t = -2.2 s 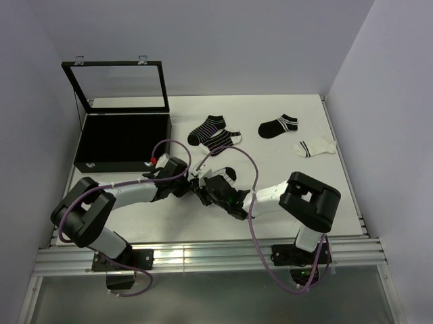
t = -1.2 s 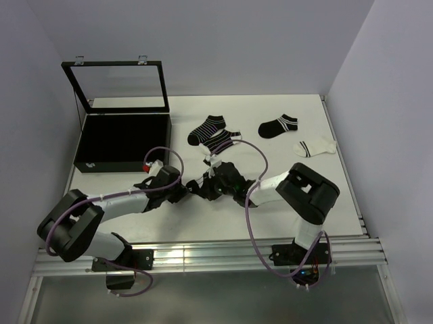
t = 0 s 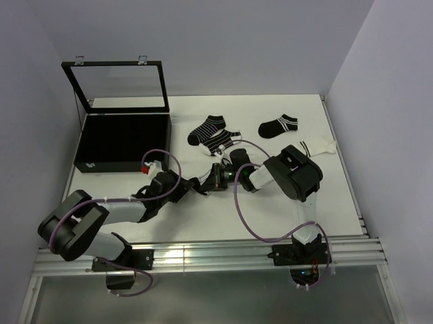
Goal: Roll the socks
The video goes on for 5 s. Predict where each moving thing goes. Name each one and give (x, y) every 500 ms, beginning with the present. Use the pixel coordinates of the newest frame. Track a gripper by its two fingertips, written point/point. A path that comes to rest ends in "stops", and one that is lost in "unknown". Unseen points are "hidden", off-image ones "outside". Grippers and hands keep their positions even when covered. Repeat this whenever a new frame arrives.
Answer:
robot's left gripper: (187, 189)/(193, 183) (190, 188)/(195, 183) (193, 186)/(193, 185) (194, 184)/(194, 184) (193, 185)/(193, 185) stops

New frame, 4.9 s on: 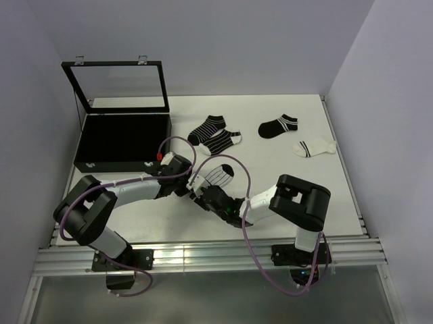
white striped sock with black toe: (214, 178) (214, 178) (214, 179) (215, 179) (217, 179) (219, 179) (220, 179) stops
robot's left gripper: (194, 188)/(194, 188) (194, 188)/(194, 188) (194, 188)/(194, 188) (186, 190)/(192, 184) (189, 186)/(197, 179) (196, 188)/(203, 181) (200, 186)/(205, 182) (205, 182)/(205, 182) stops
robot's right gripper: (198, 195)/(203, 188) (197, 194)/(202, 188) (197, 191)/(199, 190) (204, 189)/(205, 188) (208, 187)/(209, 187) (209, 186)/(210, 186) (209, 186)/(210, 186) (209, 186)/(210, 186) (214, 181)/(220, 178) (209, 189)/(213, 185) (206, 190)/(211, 185)

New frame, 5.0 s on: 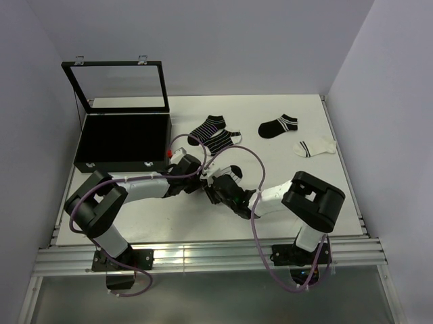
robot's left gripper: (202, 184)/(202, 184) (200, 184)/(200, 184) (195, 185)/(198, 183) (192, 187)/(201, 179) (199, 186)/(207, 179) (203, 188)/(209, 184) (204, 187)/(211, 182) (205, 186)/(212, 180) (205, 185)/(212, 179) (209, 182)/(212, 179) (211, 180)/(213, 179)
robot's right gripper: (206, 190)/(211, 185) (204, 189)/(208, 185) (205, 186)/(205, 186) (211, 187)/(211, 187) (213, 187)/(213, 187) stops

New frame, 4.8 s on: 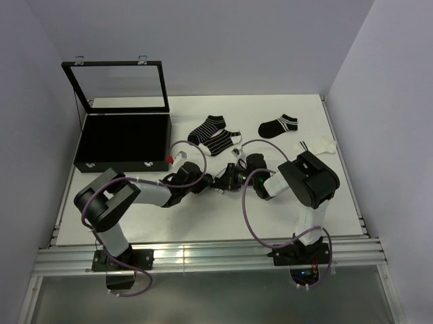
robot's left gripper: (210, 181)/(212, 179) (211, 180)/(212, 179) (210, 180)/(211, 179) (210, 180)/(211, 179) (210, 181)/(211, 180) (208, 181)/(210, 180) (198, 188)/(206, 181) (198, 187)/(208, 178) (203, 186)/(211, 179) (208, 182)/(213, 179) (212, 180)/(214, 178)
robot's right gripper: (214, 185)/(214, 185) (217, 181)/(222, 179) (213, 188)/(218, 184) (213, 190)/(220, 185) (210, 188)/(218, 183) (212, 186)/(214, 185) (213, 186)/(213, 186) (216, 185)/(216, 185) stops

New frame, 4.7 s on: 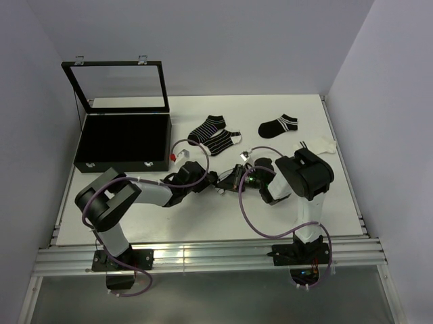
robot's right gripper: (217, 186)/(217, 186) (219, 184)/(222, 185) (231, 179)/(236, 179) (230, 172)/(235, 173) (229, 172)/(234, 172) (221, 174)/(228, 172) (219, 186)/(226, 184) (224, 186)/(224, 186) (225, 186)/(225, 186) stops

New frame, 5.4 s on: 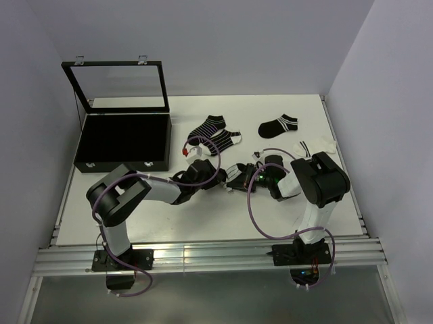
white striped sock with black toe: (233, 176) (235, 176) (235, 176) (234, 176) (233, 176) (233, 176) (229, 177) stops
robot's left gripper: (217, 178)/(223, 176) (222, 177)/(224, 176) (221, 177)/(223, 177) (219, 178)/(222, 177) (219, 178)/(221, 178) (217, 180)/(219, 179) (212, 180)/(214, 180) (209, 180)/(211, 179) (208, 179)/(210, 178) (201, 182)/(208, 179) (194, 188)/(206, 179)
robot's right gripper: (229, 185)/(229, 185) (232, 183)/(236, 184) (230, 179)/(236, 178) (225, 185)/(231, 182) (223, 186)/(230, 183) (226, 186)/(233, 182) (216, 190)/(224, 186) (213, 191)/(220, 186) (213, 189)/(217, 185) (214, 187)/(214, 187) (220, 184)/(220, 184)

